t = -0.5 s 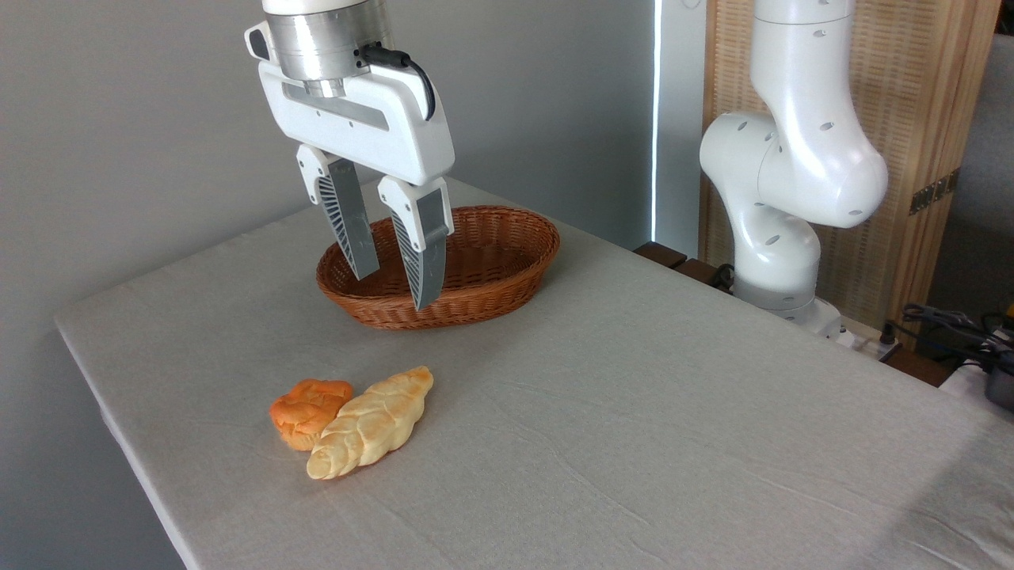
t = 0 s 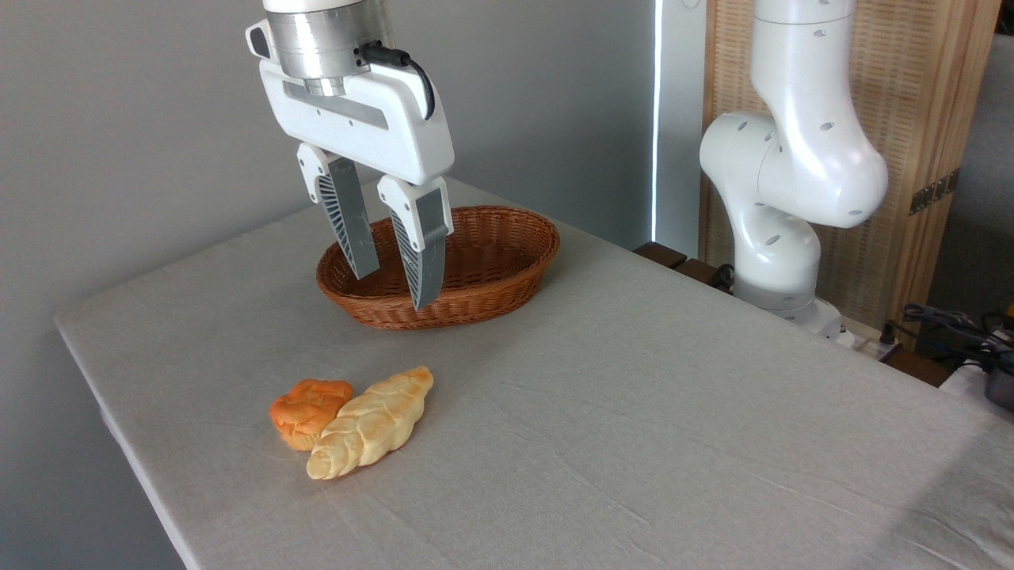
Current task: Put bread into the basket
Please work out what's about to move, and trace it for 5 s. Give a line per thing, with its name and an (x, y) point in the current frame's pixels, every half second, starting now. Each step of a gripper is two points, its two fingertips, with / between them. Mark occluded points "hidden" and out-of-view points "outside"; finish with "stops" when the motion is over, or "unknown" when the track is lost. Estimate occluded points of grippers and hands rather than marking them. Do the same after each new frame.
orange muffin-shaped bread: (312, 413) (312, 413) (312, 413) (312, 413) (312, 413) (312, 413) (311, 415) (306, 409) (298, 398) (290, 386) (339, 310)
robot gripper: (360, 279)/(418, 310) (344, 277)/(400, 311) (328, 276)/(381, 312) (287, 302)/(330, 339) (292, 343)/(298, 382) (314, 372)/(298, 413) (323, 383)/(302, 424) (318, 381)/(300, 415) (309, 374)/(295, 400) (300, 367)/(290, 385) (346, 293)/(344, 305)

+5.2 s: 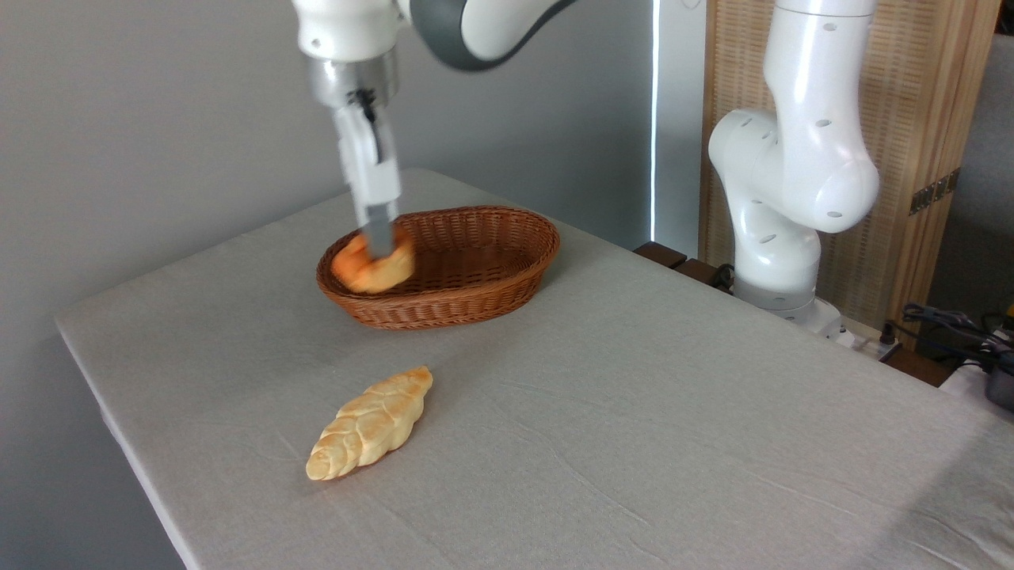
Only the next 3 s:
orange muffin-shaped bread: (374, 263) (379, 259) (380, 260) (390, 269) (410, 277) stops
robot gripper: (379, 245)/(382, 256) (383, 244)/(386, 256) (383, 248)/(386, 259) (369, 243)/(375, 263) (354, 227)/(372, 261) (359, 229)/(394, 264) (363, 231)/(412, 266)

